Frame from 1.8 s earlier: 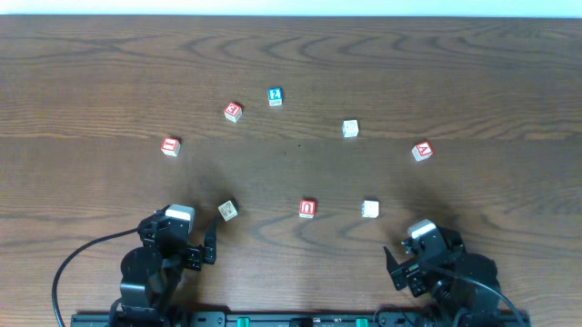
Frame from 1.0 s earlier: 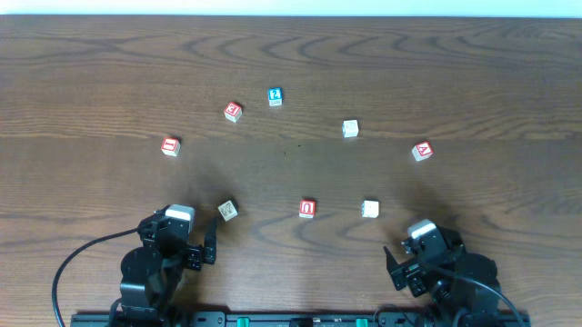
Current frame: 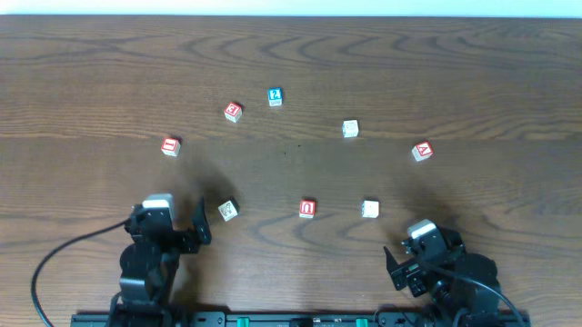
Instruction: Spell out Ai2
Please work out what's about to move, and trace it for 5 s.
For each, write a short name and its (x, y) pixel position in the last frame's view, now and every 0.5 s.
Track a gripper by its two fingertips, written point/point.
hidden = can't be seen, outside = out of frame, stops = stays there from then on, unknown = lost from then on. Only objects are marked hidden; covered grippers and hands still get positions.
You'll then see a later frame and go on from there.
robot's left gripper: (156, 201)/(201, 201) (141, 175)/(182, 157) (149, 139)/(193, 132) (154, 159)/(195, 156) (141, 154)/(181, 152) (155, 143)/(187, 149) (159, 147)/(180, 152) (163, 145)/(176, 147) (168, 134)/(179, 136) (267, 98)/(273, 108) (288, 130)/(287, 140)

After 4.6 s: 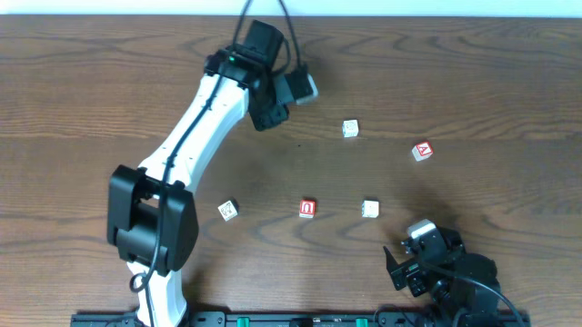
robot's left gripper: (277, 107)/(280, 118) (294, 124)/(292, 134) (307, 133)/(305, 143) (304, 132)/(303, 142) (302, 136)/(301, 147) (303, 134)/(302, 151) (300, 121)/(299, 158) (264, 59)/(300, 83) (264, 76)/(300, 80) (263, 80)/(295, 77) (259, 92)/(289, 84)

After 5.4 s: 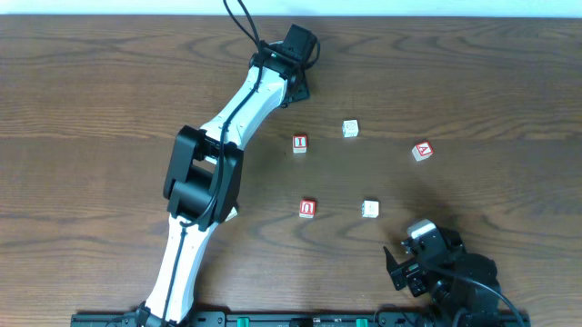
robot's left gripper: (266, 96)/(294, 90) (266, 103)/(289, 98) (269, 99)/(284, 96) (268, 98)/(278, 95) (277, 90)/(288, 89) (307, 111)/(318, 112) (316, 132)/(327, 134) (317, 138)/(327, 138) (313, 141)/(324, 140) (311, 145)/(322, 145) (309, 145)/(325, 145)

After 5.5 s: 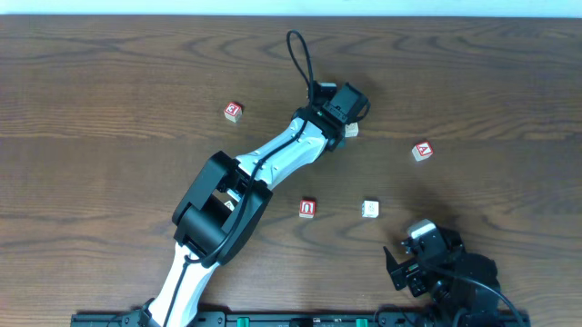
robot's left gripper: (309, 127)/(329, 128) (290, 95)/(299, 96) (204, 93)/(216, 90) (204, 95)/(220, 92) (203, 96)/(223, 93) (200, 95)/(222, 92) (199, 95)/(222, 92) (199, 94)/(222, 91) (196, 94)/(219, 91) stops
robot's right gripper: (386, 249)/(429, 226) (386, 249)/(429, 226) (386, 249)/(429, 227) (372, 229)/(414, 199) (390, 189)/(444, 162) (390, 107)/(426, 94) (405, 96)/(426, 115) (413, 123)/(430, 148) (414, 139)/(431, 163) (417, 141)/(426, 155) (416, 146)/(423, 158)

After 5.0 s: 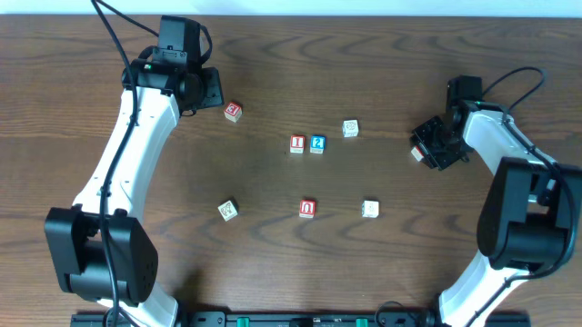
red letter A block: (420, 152) (411, 104) hidden hidden hidden (277, 142) stops
robot's left gripper: (192, 94)/(215, 90) (187, 92)/(210, 89) (104, 98)/(127, 88) (107, 97)/(129, 87) (108, 97)/(131, 86) (109, 97)/(131, 86) (108, 97)/(131, 86) (109, 97)/(131, 86) (108, 96)/(131, 86) (213, 93)/(214, 93) (239, 129)/(239, 129)
robot's right gripper: (416, 146)/(423, 158) (407, 102)/(416, 109) (270, 111)/(281, 112) (273, 137)/(283, 136) (273, 139)/(284, 139) (272, 145)/(283, 145) (272, 147)/(282, 147) (269, 147)/(285, 147) (262, 120)/(286, 120) (341, 92)/(341, 92) (344, 111)/(344, 111)

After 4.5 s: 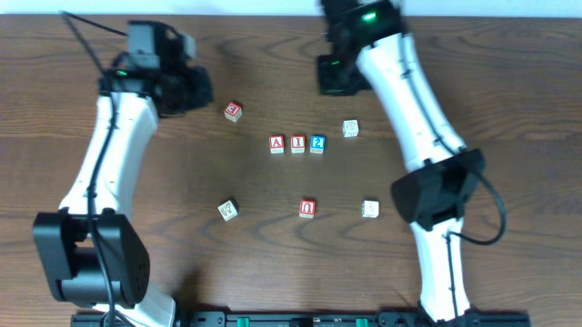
robot's left gripper: (213, 93)/(214, 93) (239, 129)/(239, 129) (237, 135)/(238, 135) (252, 139)/(253, 138) (259, 139)/(260, 138) (262, 141)/(262, 141) (272, 139)/(273, 139) (272, 139)/(273, 139) (278, 142)/(278, 142) (275, 141)/(275, 141) (250, 129)/(251, 129)
robot's right gripper: (341, 92)/(341, 92) (344, 111)/(344, 111) (357, 139)/(357, 139) (344, 158)/(344, 158) (338, 147)/(338, 147) (330, 148)/(330, 148) (322, 146)/(322, 146) (321, 147)/(321, 147) (322, 149)/(322, 149) (323, 152)/(323, 152) (364, 135)/(364, 135)

